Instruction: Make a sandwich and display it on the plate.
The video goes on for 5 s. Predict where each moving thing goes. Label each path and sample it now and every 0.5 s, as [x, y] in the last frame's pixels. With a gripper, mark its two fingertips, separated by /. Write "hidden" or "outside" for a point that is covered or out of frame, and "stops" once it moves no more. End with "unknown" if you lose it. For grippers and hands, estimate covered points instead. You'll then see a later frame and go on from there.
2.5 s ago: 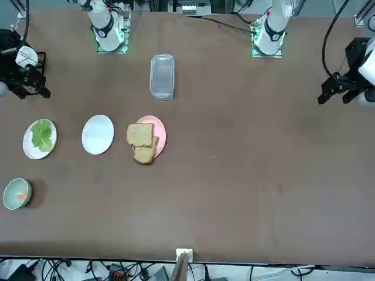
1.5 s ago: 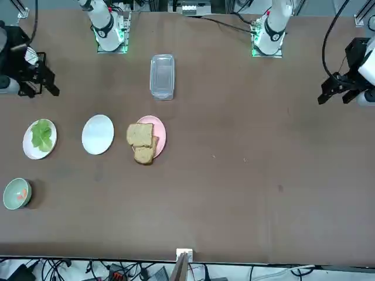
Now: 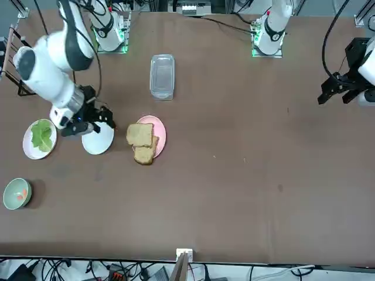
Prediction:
left gripper: [114, 127]/[98, 131] [125, 132]/[117, 131] [134, 137]/[131, 131] [134, 137]/[132, 131] [136, 136]/[134, 130] [137, 137]/[135, 130] [137, 137]/[135, 131] [136, 137]/[134, 132] [136, 137]/[134, 133] stops

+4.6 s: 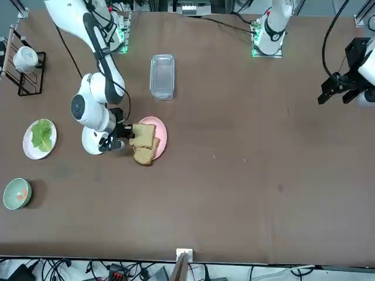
bread slice: [142, 135] [142, 136] [142, 138] [139, 138] [128, 134] [115, 132] [103, 131] [96, 130] stops
left gripper: [135, 137]/[134, 135] [134, 138]/[134, 136] [134, 139]/[133, 137] [131, 138]/[130, 135] [119, 132]/[118, 130] [106, 132]/[106, 130] [94, 132]/[93, 130] [87, 132]/[87, 130] [87, 132]/[86, 130] [85, 135]/[84, 132] [76, 137]/[76, 133]

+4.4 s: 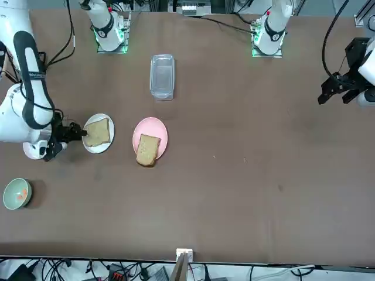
green bowl: [18, 194] [18, 194] [18, 194] [18, 194] [18, 194] [18, 194] [18, 194] [18, 194] [18, 194] [17, 191] [14, 185]
orange food pieces: [22, 195] [22, 195] [22, 195] [22, 195] [22, 195] [22, 195] [22, 195] [22, 195] [22, 195] [21, 192] [19, 186]
left gripper: [87, 135]/[87, 132] [78, 136]/[78, 133] [70, 138]/[69, 134] [60, 142]/[58, 137] [46, 155]/[42, 146] [36, 168]/[31, 160] [36, 173]/[30, 168] [36, 178]/[30, 176] [34, 183]/[30, 181] [32, 181]/[29, 180] [31, 174]/[28, 173]

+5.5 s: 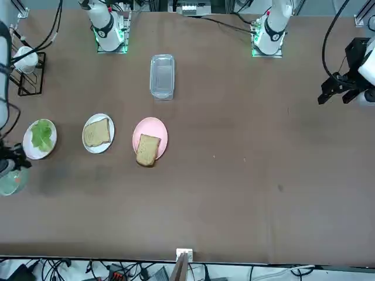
green bowl: [12, 180] [46, 157] [74, 137] [83, 131] [93, 126] [101, 122] [100, 122] [100, 124] [96, 126] stops
orange food pieces: [18, 180] [50, 157] hidden hidden hidden hidden hidden hidden hidden hidden hidden
left gripper: [30, 167]/[28, 166] [61, 147]/[59, 145] [86, 130]/[84, 128] [92, 126]/[91, 124] [99, 121]/[98, 120] [104, 119]/[104, 118] [102, 119]/[101, 118] [100, 120]/[100, 119] [95, 121]/[96, 122] [93, 121]/[94, 122] [92, 120]/[92, 122]

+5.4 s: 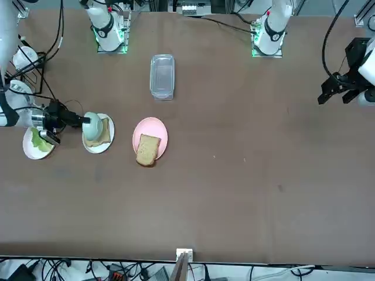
green bowl: [93, 126] [93, 126] [92, 125] [90, 125] [90, 125] [87, 129] [79, 135] [67, 145] [48, 163] [34, 175] [21, 184]
left gripper: [90, 120]/[90, 122] [90, 119]/[91, 121] [89, 118]/[89, 120] [87, 117]/[87, 119] [86, 117]/[86, 120] [83, 121]/[83, 123] [76, 126]/[76, 128] [66, 137]/[66, 138] [55, 154]/[54, 154] [45, 166]/[43, 165] [36, 176]/[33, 175]

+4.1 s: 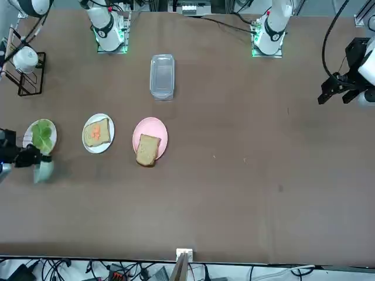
green bowl: [43, 168] [31, 177] [18, 186] [20, 190] stops
left gripper: [52, 159]/[50, 158] [43, 169]/[41, 168] [34, 178]/[31, 177] [36, 182]/[32, 181] [37, 184]/[31, 183] [35, 179]/[28, 175] [29, 170]/[25, 163] [39, 150]/[35, 143] [47, 135]/[43, 128] [48, 132]/[46, 129] [51, 134]/[49, 132]

